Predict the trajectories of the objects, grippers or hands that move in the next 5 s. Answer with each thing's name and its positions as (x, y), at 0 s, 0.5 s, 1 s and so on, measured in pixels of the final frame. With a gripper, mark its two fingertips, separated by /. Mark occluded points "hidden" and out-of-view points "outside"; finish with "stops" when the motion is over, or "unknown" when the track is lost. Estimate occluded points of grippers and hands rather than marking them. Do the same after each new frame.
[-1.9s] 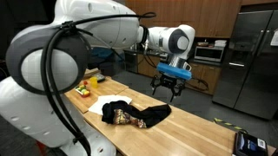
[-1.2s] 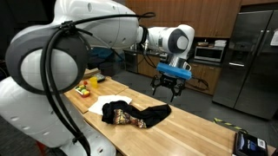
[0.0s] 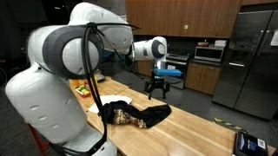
gripper: (163, 99)/(150, 100) (164, 99)/(152, 100) (161, 94)/(154, 99) (152, 88)/(150, 94) (148, 94)/(145, 101) (139, 96)/(137, 102) (132, 104)/(132, 108) (136, 106)/(138, 109) (142, 105)/(142, 109) (142, 103)/(139, 108) (136, 104)/(135, 108)

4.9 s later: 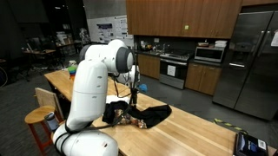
black printed t-shirt: (135, 114) (135, 114) (135, 114) (135, 114) (136, 114) (140, 114) (143, 115) (147, 114) (166, 118) (182, 131) (183, 141)
gripper: (136, 104)/(135, 108) (135, 106)/(134, 110) (132, 110)/(130, 114) (132, 111)/(131, 112) (136, 109)/(136, 109) (145, 107)/(145, 107) (148, 111)/(148, 112) (153, 107)/(153, 107) (175, 95)/(174, 96) (201, 106)/(200, 106) (173, 123)/(173, 123)

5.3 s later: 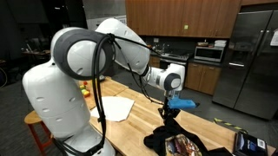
gripper: (169, 124)/(165, 124) (177, 123)/(169, 123) (188, 97)/(175, 103) (164, 85)/(153, 90) (140, 86)/(132, 89) (136, 84)/(129, 87) (134, 85)/(129, 89) (135, 85)/(130, 89) (135, 86)/(130, 89) (131, 88)/(128, 91) (126, 95)/(124, 98)

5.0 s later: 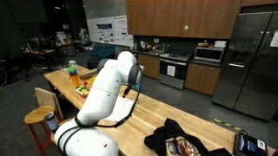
gripper: (126, 95)/(124, 98) (123, 97)/(122, 99) (125, 97)/(125, 99) (127, 97)/(127, 99) (126, 96)/(128, 98) (121, 95)/(123, 99) (120, 98)/(123, 100) (123, 95)/(125, 99) (124, 97)/(126, 100) (126, 97)/(126, 98) (130, 94)/(130, 94)

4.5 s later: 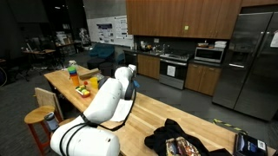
white cloth: (113, 108) (113, 108) (113, 108) (113, 108) (113, 108) (113, 108) (113, 108) (113, 108) (115, 107) (124, 102) (139, 95)
gripper: (126, 97)/(126, 98) (131, 93)/(131, 93) (130, 93)/(130, 94) (123, 94)/(124, 96) (122, 97)/(124, 100) (124, 98)/(126, 101) (126, 98)/(127, 101) (126, 100)/(126, 101) (127, 99)/(127, 99) (135, 92)/(135, 92) (145, 81)/(145, 81)

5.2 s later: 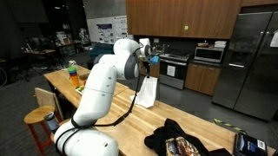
white cloth: (146, 93) (151, 95) (156, 97) (164, 100) (179, 109) (174, 114) (168, 122) (166, 124) (166, 124) (167, 125) (167, 126)
gripper: (148, 77)/(148, 77) (151, 75)/(151, 75) (151, 76)/(151, 76) (167, 81)/(167, 81) (180, 83)/(180, 83) (177, 94)/(176, 94) (161, 108)/(161, 108) (159, 109)/(156, 109) (168, 100)/(160, 102) (181, 93)/(166, 95) (175, 125)/(159, 120)

